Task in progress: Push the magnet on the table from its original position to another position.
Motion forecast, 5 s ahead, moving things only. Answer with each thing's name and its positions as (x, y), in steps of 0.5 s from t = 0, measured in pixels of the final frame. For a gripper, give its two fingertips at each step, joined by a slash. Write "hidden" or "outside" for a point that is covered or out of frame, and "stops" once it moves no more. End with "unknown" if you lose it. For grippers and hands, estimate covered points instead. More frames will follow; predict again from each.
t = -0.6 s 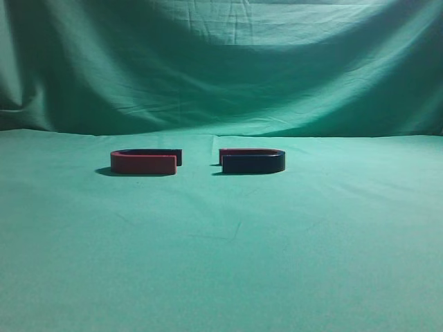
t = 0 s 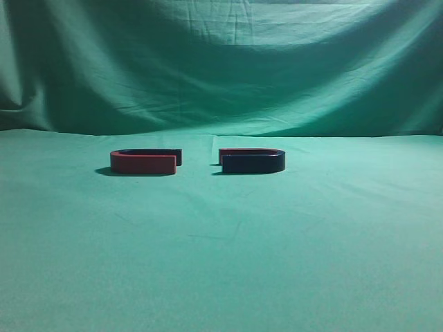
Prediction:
horseshoe magnet with dark blue front: (252, 160) (252, 160) (252, 160) (252, 160) (252, 160) (252, 160) (252, 160) (243, 160) (227, 160) (213, 160) (213, 160)
robot's right gripper: outside outside outside outside (418, 152)/(418, 152) (320, 142)/(320, 142) (284, 144)/(284, 144) (272, 153)/(272, 153) (255, 151)/(255, 151) (252, 138)/(252, 138) (330, 68)/(330, 68)

